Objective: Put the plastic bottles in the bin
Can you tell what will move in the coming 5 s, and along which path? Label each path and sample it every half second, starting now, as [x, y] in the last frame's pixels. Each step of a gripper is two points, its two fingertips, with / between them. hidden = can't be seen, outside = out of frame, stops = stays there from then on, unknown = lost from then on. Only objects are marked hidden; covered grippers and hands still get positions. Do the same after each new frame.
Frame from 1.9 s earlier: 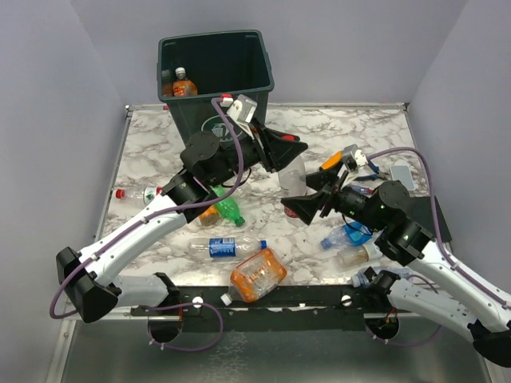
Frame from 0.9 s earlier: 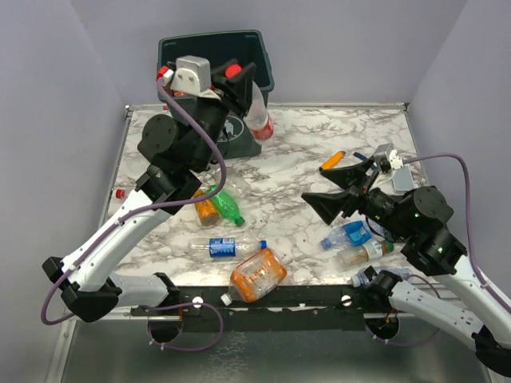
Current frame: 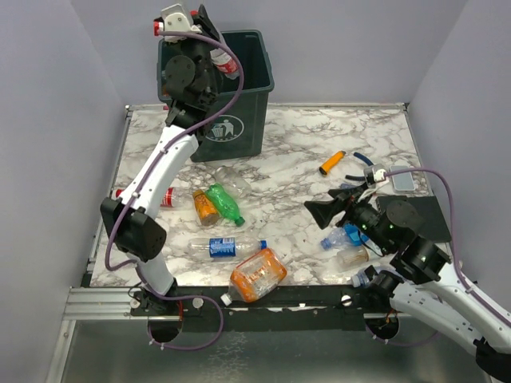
clear plastic jar with silver lid: [232, 181] [232, 181] [232, 181] [232, 181] [232, 181] [232, 181] [232, 181] [232, 181] [232, 181] [242, 185] [259, 193]
robot's left gripper: [187, 9]/[199, 5] [214, 40]/[225, 37] [202, 61]/[212, 59] [203, 54]/[234, 48] [190, 38]/[226, 31] [176, 84]/[209, 75] [204, 139]/[235, 140] [180, 183]/[209, 178] stops
robot's right gripper: [306, 200]/[328, 190] [309, 201]/[331, 192] [305, 202]/[329, 194] [304, 202]/[327, 193] [301, 196]/[326, 188] [297, 197]/[321, 188] [273, 216]/[294, 206] [239, 198]/[260, 193] [229, 188]/[250, 182] [231, 194]/[248, 188] [263, 206]/[282, 202]

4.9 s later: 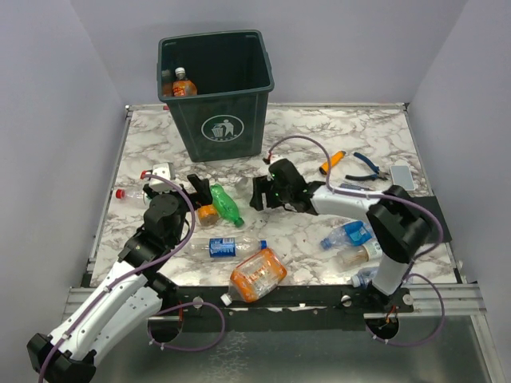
clear plastic jar with silver lid: [252, 190] [287, 207] [289, 210] [289, 212] [290, 205] [292, 182] [299, 185] [298, 184] [298, 182] [296, 169] [293, 148]
robot's left gripper: [178, 185]/[206, 179] [178, 185]/[207, 179] [179, 185]/[207, 179] [179, 185]/[208, 179] [180, 186]/[209, 180] [222, 154]/[247, 152] [288, 133]/[305, 140] [295, 147]/[315, 159] [294, 153]/[315, 167] [298, 159]/[308, 166] [295, 152]/[307, 159]
robot's right gripper: [253, 203]/[270, 198] [280, 223]/[302, 220] [278, 218]/[304, 212] [280, 220]/[303, 211] [282, 226]/[300, 218] [279, 200]/[293, 187] [281, 202]/[293, 186] [281, 201]/[293, 185] [280, 199]/[293, 184] [280, 198]/[293, 184] [280, 190]/[298, 172]

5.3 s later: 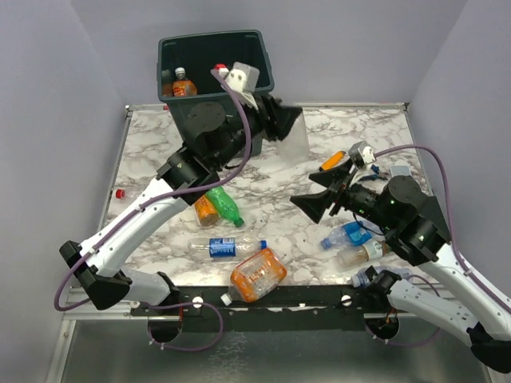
clear plastic jar with silver lid: [291, 134] [252, 55] [247, 63] [241, 71] [229, 79] [217, 87] stops
robot's left gripper: [283, 101]/[299, 107] [208, 6]/[230, 3] [219, 27]/[236, 25] [227, 44]/[243, 44] [221, 51]/[250, 52] [175, 70]/[209, 67] [203, 176]/[228, 174] [227, 182]/[250, 185] [211, 184]/[237, 185] [187, 180]/[214, 175] [188, 181]/[216, 176]
robot's right gripper: [292, 196]/[309, 175] [305, 193]/[326, 178] [312, 200]/[334, 189] [312, 198]/[336, 187] [311, 197]/[336, 186] [306, 192]/[332, 184] [306, 195]/[335, 199] [334, 199]/[358, 215] [276, 205]/[299, 208] [233, 208]/[252, 199] [223, 210]/[240, 199]

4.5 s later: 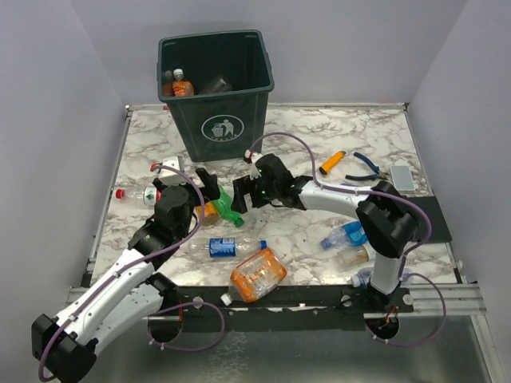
green plastic bottle: [225, 204] [226, 203] [234, 204] [254, 206] [270, 205] [278, 198] [281, 190] [282, 187] [281, 180] [265, 153] [270, 195]
robot's left gripper: [187, 180]/[214, 175] [188, 181]/[216, 176] [189, 182]/[216, 177] [209, 190]/[236, 188] [236, 175]/[262, 179] [266, 162]/[284, 168] [275, 166]/[287, 172] [281, 176]/[293, 181] [279, 171]/[288, 174] [262, 139]/[274, 151] [272, 186]/[275, 202]
robot's right gripper: [232, 208]/[252, 199] [223, 210]/[240, 200] [228, 214]/[239, 207] [268, 225]/[279, 218] [280, 231]/[291, 225] [275, 208]/[285, 201] [277, 205]/[287, 197] [279, 202]/[289, 194] [273, 206]/[294, 191] [277, 193]/[296, 179] [292, 168]/[305, 169]

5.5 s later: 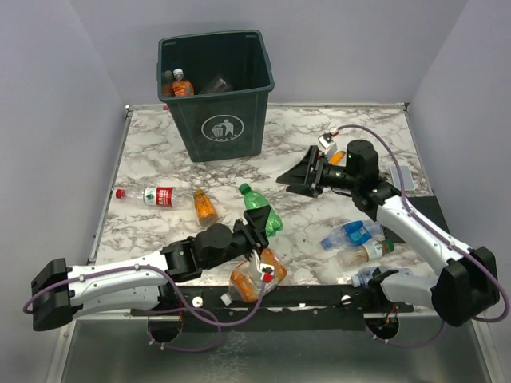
green plastic bottle: [261, 210] [273, 218] [273, 218] [272, 218] [276, 214] [295, 191] [309, 177] [302, 192] [296, 194] [296, 188] [291, 180]
robot's left gripper: [271, 210]/[266, 220] [283, 221]/[274, 229] [283, 224]/[273, 231] [283, 225]/[272, 231] [283, 223]/[271, 231] [283, 212]/[274, 233] [273, 206]/[284, 238] [276, 163]/[297, 182] [275, 162]/[292, 182] [268, 164]/[285, 188] [285, 186]/[296, 211]
robot's right gripper: [278, 179]/[286, 188] [265, 194]/[273, 200] [259, 203]/[265, 205] [255, 211]/[262, 212] [256, 214]/[262, 215] [273, 179]/[282, 175] [303, 168]/[315, 159] [293, 186]/[303, 176] [286, 184]/[291, 176] [290, 180]/[297, 171] [282, 174]/[288, 166]

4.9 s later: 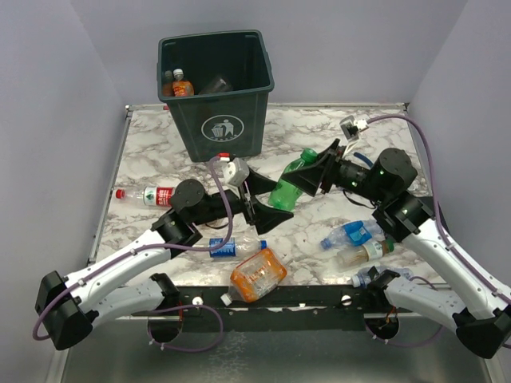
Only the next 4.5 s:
green plastic bottle: [291, 181] [288, 174] [287, 165] [287, 164] [293, 176] [298, 187] [298, 188] [270, 99] [252, 77] [239, 73]
robot's left gripper: [282, 185]/[293, 212] [291, 188]/[298, 203] [292, 180]/[300, 193] [285, 174]/[299, 194] [250, 118]/[279, 133] [301, 150]/[315, 158] [306, 153]/[313, 157] [259, 62]/[269, 63] [216, 10]/[227, 8] [220, 39]/[230, 37]
robot's right gripper: [284, 174]/[291, 165] [280, 168]/[285, 161] [278, 170]/[283, 163] [280, 169]/[285, 164] [290, 187]/[298, 180] [288, 189]/[295, 181] [284, 192]/[299, 177] [298, 194]/[312, 175] [298, 218]/[313, 210] [303, 213]/[320, 205]

